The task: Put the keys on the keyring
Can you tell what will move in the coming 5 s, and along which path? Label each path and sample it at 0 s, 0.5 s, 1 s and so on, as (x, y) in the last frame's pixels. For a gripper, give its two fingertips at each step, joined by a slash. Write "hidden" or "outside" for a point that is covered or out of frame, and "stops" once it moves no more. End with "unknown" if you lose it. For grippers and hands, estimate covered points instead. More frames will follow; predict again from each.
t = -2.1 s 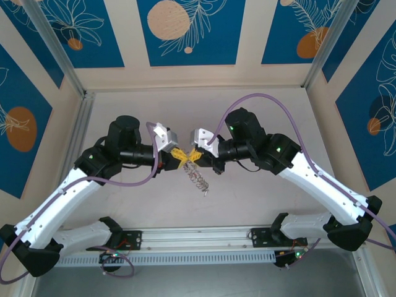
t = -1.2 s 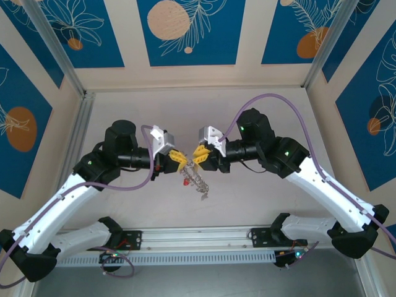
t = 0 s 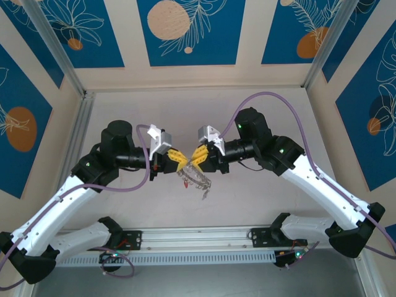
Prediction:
metal keyring disc with tagged keys: (194, 176) (194, 177) (194, 178) (191, 177) (189, 175) (189, 174) (191, 176) (192, 175) (192, 172) (192, 168) (191, 166)

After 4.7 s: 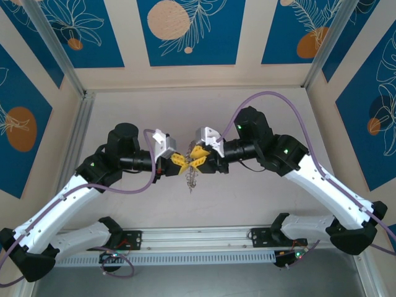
key with yellow tag: (195, 167) (194, 167) (193, 166) (193, 165) (193, 165) (192, 165) (192, 166) (191, 166) (192, 164) (194, 165) (199, 155)
robot's left gripper: (188, 165)/(188, 165) (188, 164)/(188, 164) (188, 164)/(188, 164) (188, 164)/(188, 164) (187, 164)/(187, 164) (187, 165)/(187, 165) (187, 165)/(187, 165) (187, 165)/(187, 165) (187, 165)/(187, 165) (188, 163)/(189, 165) (184, 155)/(186, 165)
robot's right gripper: (191, 165)/(191, 157) (196, 160)/(196, 155) (194, 161)/(194, 157) (192, 165)/(192, 164) (201, 155)/(201, 151) (195, 155)/(195, 151) (195, 161)/(194, 154) (189, 163)/(189, 157) (189, 159)/(189, 159) (193, 159)/(193, 159) (196, 152)/(196, 152)

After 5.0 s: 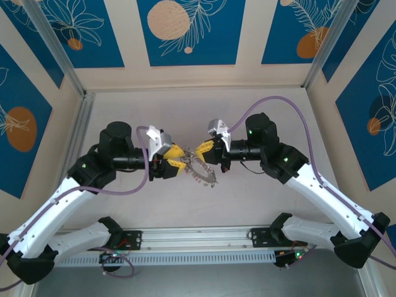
metal keyring disc with tagged keys: (199, 168) (194, 168) (198, 160) (198, 161) (199, 161) (201, 160) (202, 160) (201, 161) (200, 161) (200, 160) (197, 163)
robot's left gripper: (184, 154)/(186, 165) (187, 134)/(191, 141) (190, 140)/(193, 146) (190, 141)/(193, 147) (192, 141)/(194, 147) (193, 143)/(195, 146) (194, 145)/(194, 145) (194, 146)/(194, 146) (194, 145)/(194, 145) (195, 142)/(195, 143) (192, 148)/(192, 148)
robot's right gripper: (196, 152)/(196, 152) (195, 147)/(195, 147) (196, 145)/(196, 145) (196, 144)/(196, 144) (195, 143)/(195, 143) (197, 145)/(197, 145) (197, 144)/(197, 144) (198, 144)/(198, 144) (200, 145)/(200, 145) (198, 150)/(201, 144) (211, 147)/(214, 141)

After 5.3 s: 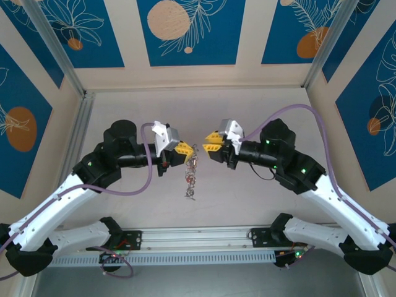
metal keyring disc with tagged keys: (192, 169) (194, 192) (187, 197) (187, 197) (187, 197) (187, 197) (187, 197) (187, 197) (187, 197) (187, 196) (186, 193)
key with yellow tag: (194, 162) (194, 191) (160, 202) (160, 202) (160, 202) (160, 202) (160, 202) (160, 202) (160, 202) (163, 199) (171, 192)
robot's left gripper: (192, 151)/(193, 151) (193, 152)/(193, 153) (187, 145)/(187, 145) (156, 159)/(159, 159) (142, 157)/(145, 156) (129, 153)/(131, 151) (127, 151)/(129, 150) stops
robot's right gripper: (203, 146)/(205, 140) (201, 154)/(202, 149) (208, 153)/(215, 143) (199, 169)/(206, 160) (175, 190)/(178, 181) (167, 200)/(168, 191) (167, 204)/(168, 195) (168, 204)/(168, 198) (167, 204)/(168, 199) (168, 201)/(168, 199) (170, 191)/(170, 191)

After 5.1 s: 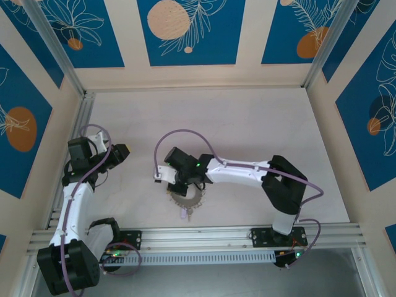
metal keyring disc with tagged keys: (186, 192) (174, 181) (172, 172) (180, 166) (180, 167) (190, 166) (194, 163) (196, 158) (198, 157) (200, 160) (202, 164)
key with yellow tag: (172, 190) (174, 173) (179, 162) (186, 153) (182, 155) (184, 156) (187, 158) (196, 155) (201, 154) (202, 157) (202, 160)
robot's left gripper: (127, 149)/(130, 148) (134, 144)/(135, 143) (157, 137)/(157, 138) (172, 146)/(172, 146) (180, 149)/(180, 150) (182, 151)/(182, 152) (184, 153)/(184, 153) (195, 159)/(195, 159) (190, 141)/(190, 141) (208, 139)/(208, 139) (208, 145)/(208, 145)
robot's right gripper: (170, 187)/(170, 187) (173, 170)/(173, 170) (173, 158)/(173, 158) (182, 149)/(182, 149) (184, 149)/(184, 149) (186, 149)/(186, 149) (188, 146)/(188, 146) (192, 142)/(192, 142) (207, 142)/(207, 142) (213, 148)/(213, 148) (209, 145)/(209, 145)

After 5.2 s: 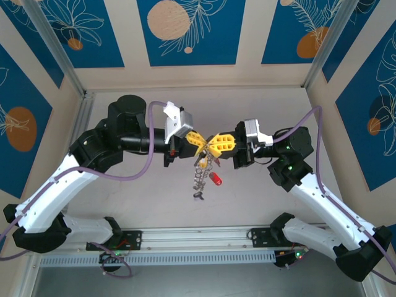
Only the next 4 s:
metal keyring disc with tagged keys: (203, 165) (207, 163) (205, 153) (198, 153) (203, 157) (203, 159) (201, 160) (199, 164) (197, 168)
key with yellow tag: (202, 161) (205, 160) (212, 150) (208, 147) (208, 148) (207, 150) (206, 152) (201, 156) (195, 160)
robot's left gripper: (206, 146)/(206, 146) (205, 146)/(205, 147) (206, 150)/(206, 150) (209, 149)/(209, 149) (196, 142)/(196, 143) (201, 144)/(202, 145) (202, 144)/(202, 146) (199, 150)/(199, 150) (195, 156)/(195, 156)
robot's right gripper: (208, 144)/(208, 144) (209, 142)/(209, 142) (207, 133)/(207, 133) (204, 132)/(204, 132) (207, 135)/(207, 135) (206, 140)/(206, 140) (205, 141)/(205, 141) (200, 144)/(200, 144) (195, 151)/(195, 151)

